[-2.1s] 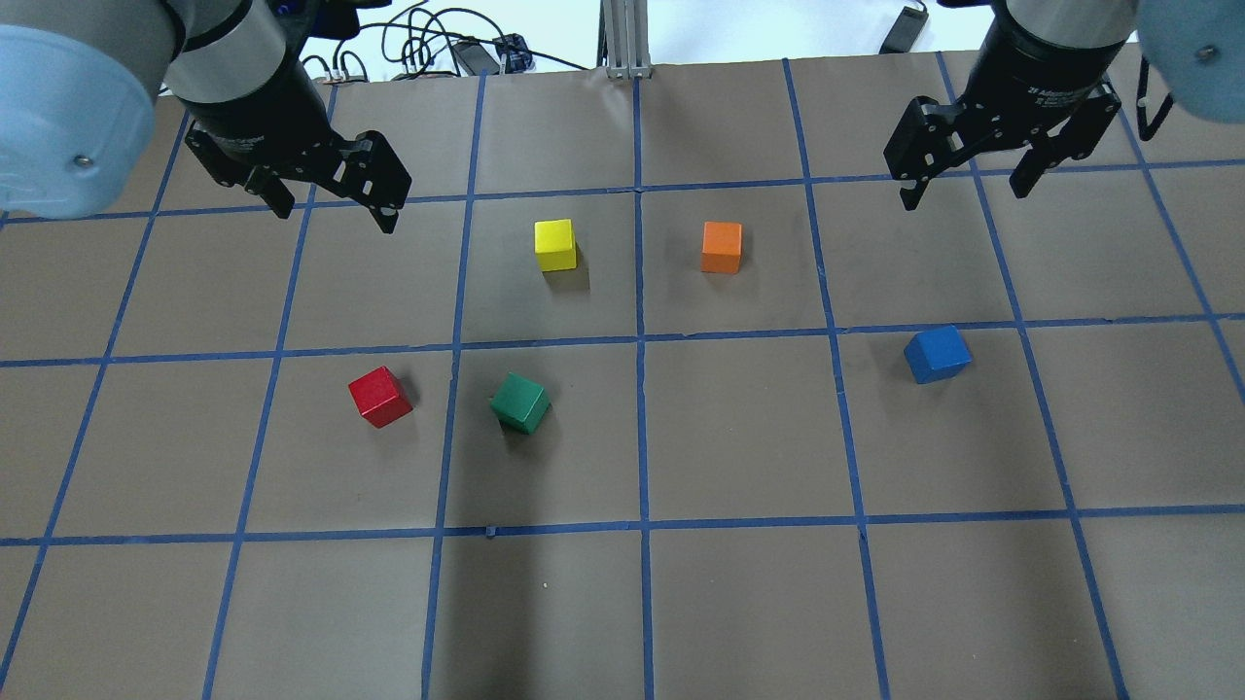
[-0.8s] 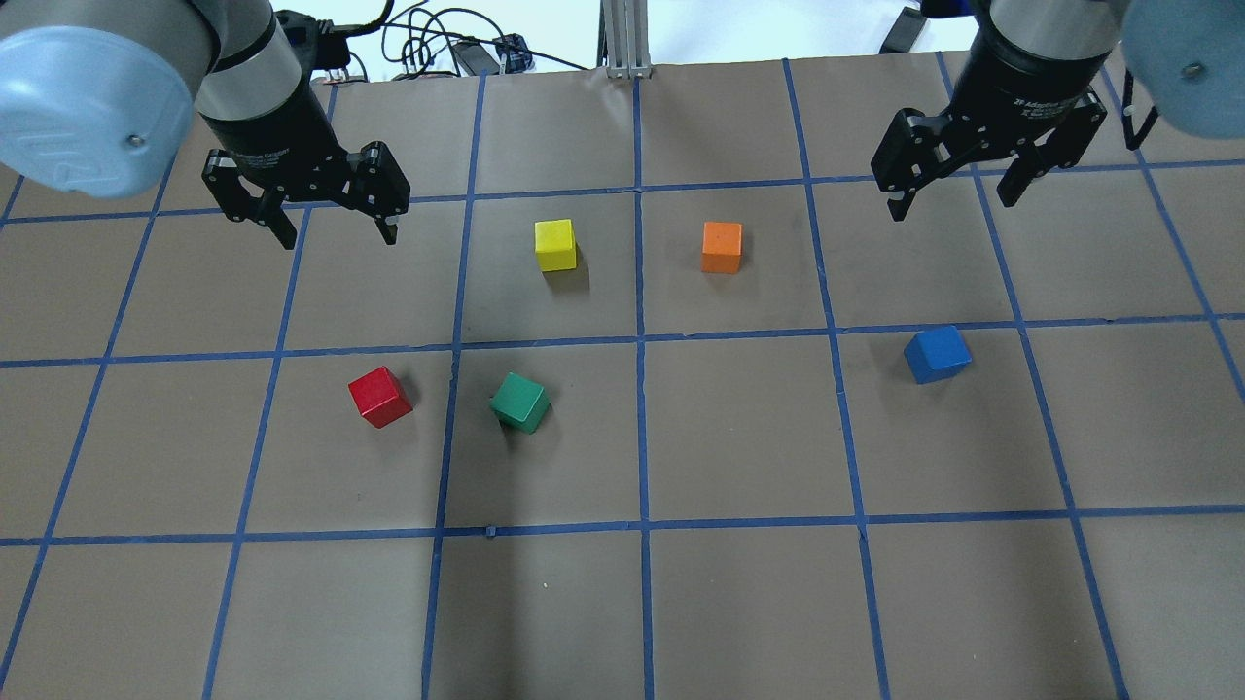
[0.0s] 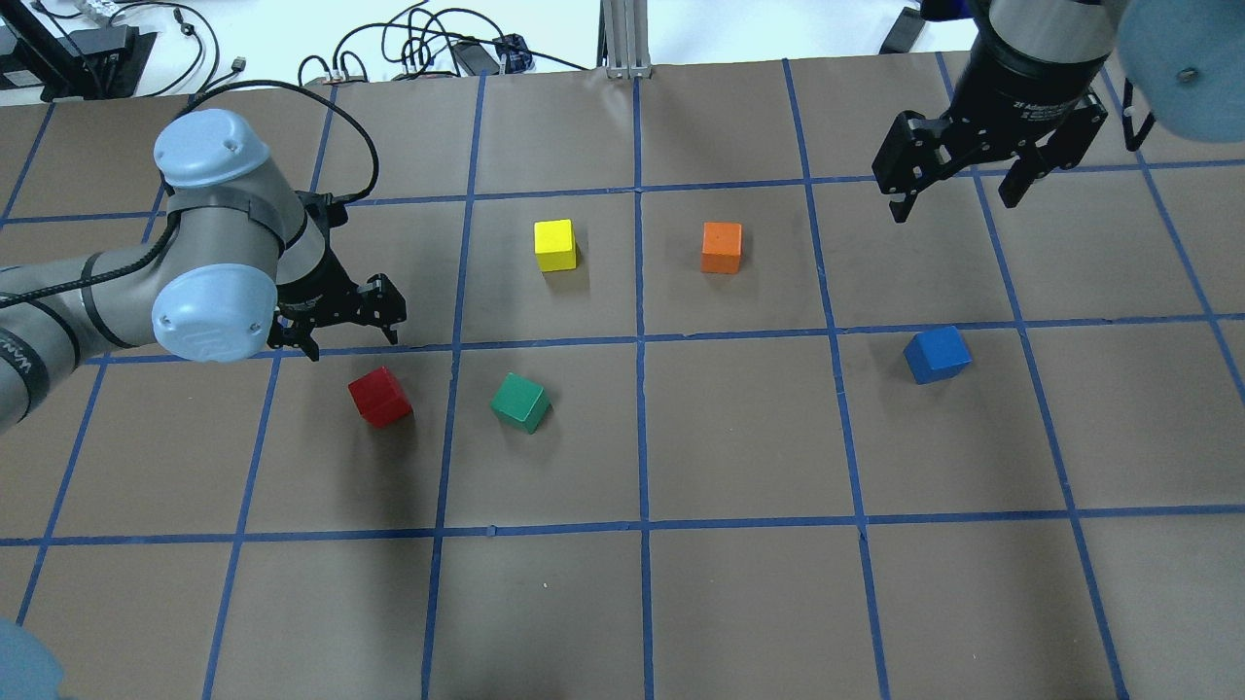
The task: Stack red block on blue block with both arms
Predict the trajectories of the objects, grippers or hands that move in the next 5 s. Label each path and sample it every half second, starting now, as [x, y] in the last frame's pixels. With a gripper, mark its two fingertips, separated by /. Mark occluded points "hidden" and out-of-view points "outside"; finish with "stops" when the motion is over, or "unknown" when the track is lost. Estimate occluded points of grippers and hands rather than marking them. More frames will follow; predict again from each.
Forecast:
red block: [379, 397] [379, 397] [381, 382] [399, 308] [531, 295] [621, 312] [634, 326] stops
robot's left gripper: [320, 353]/[392, 337] [341, 394]/[409, 378] [362, 391]/[405, 382] [383, 311]/[424, 303] [511, 288]/[553, 287] [604, 310]/[644, 308] [613, 318]/[657, 317] [532, 251]/[606, 248] [334, 168]/[424, 174] [270, 216]/[371, 225] [270, 201]/[370, 211]
robot's right gripper: [899, 214]/[1000, 201] [901, 215]/[1002, 200] [900, 215]/[1001, 200] [900, 214]/[1001, 200] [901, 215]/[1001, 200] [900, 213]/[1000, 199] [899, 210]/[999, 196] [896, 204]/[995, 191] [870, 212]/[961, 200] [789, 228]/[869, 211] [711, 264]/[783, 241]

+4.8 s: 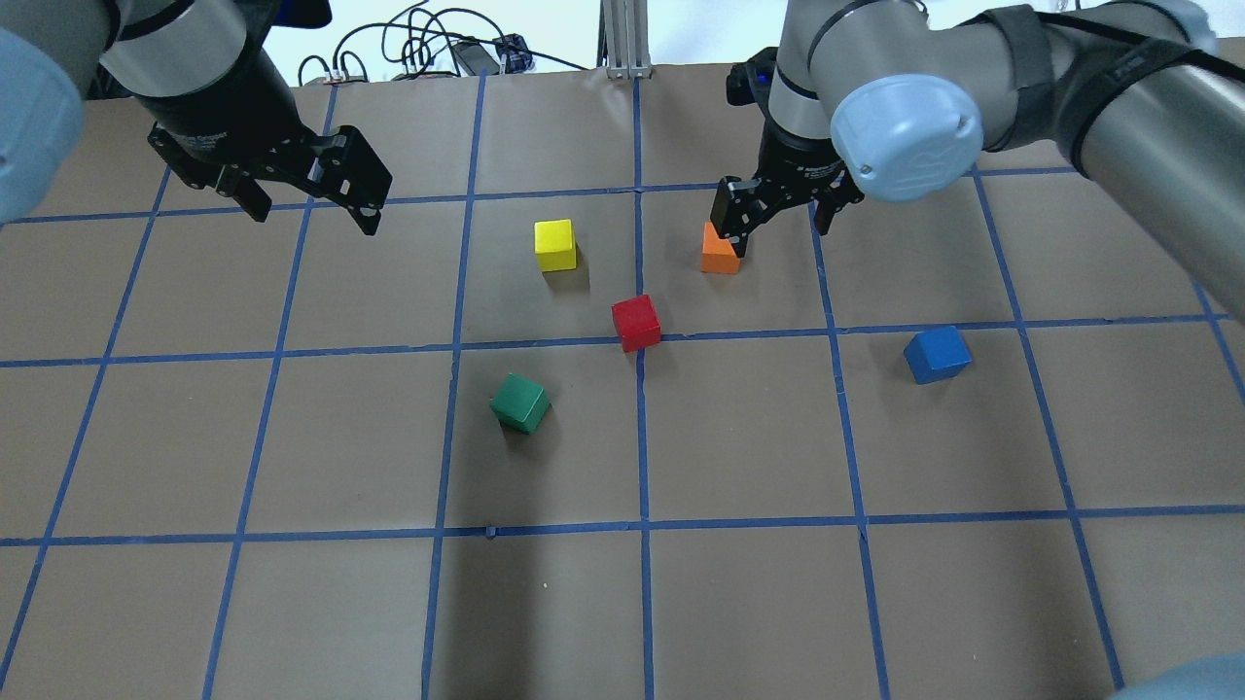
red block: [636, 323] [636, 323] [636, 323] [636, 323] [642, 317] [676, 285] [709, 253] [848, 227] [948, 272] [952, 292] [957, 311]
robot's right gripper: [744, 249]/[819, 230] [672, 279]/[742, 255] [625, 296]/[692, 277] [605, 319]/[669, 299] [604, 326]/[665, 307] [619, 320]/[656, 309] [685, 257]/[726, 250] [821, 221]/[868, 221] [922, 268]/[968, 263] [932, 296]/[975, 289] [932, 319]/[974, 311]

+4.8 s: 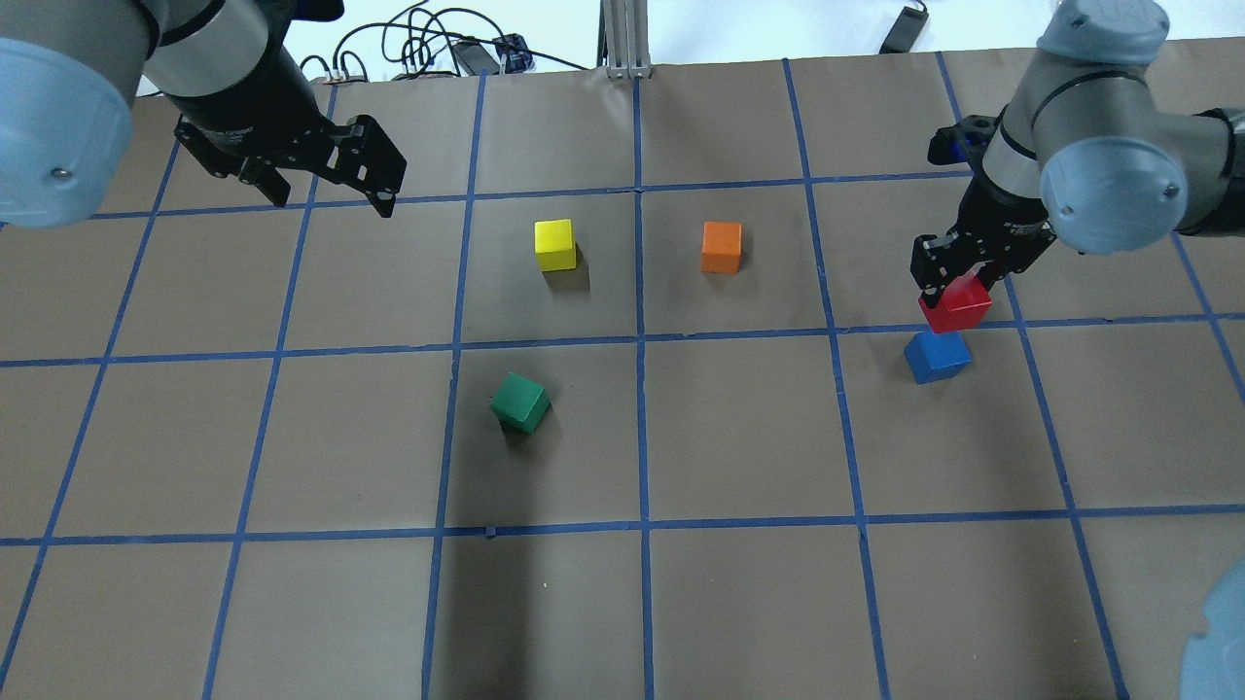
red block: [955, 303] [959, 321] [960, 336] stops
robot's right gripper: [929, 311]/[972, 303] [940, 326]/[981, 317] [937, 334]/[978, 326] [935, 339]/[976, 331] [928, 343]/[984, 332] [927, 331]/[995, 317] [937, 300]/[1009, 285] [958, 239]/[1038, 226] [917, 199]/[1008, 186] [888, 201]/[984, 191] [867, 208]/[963, 195]

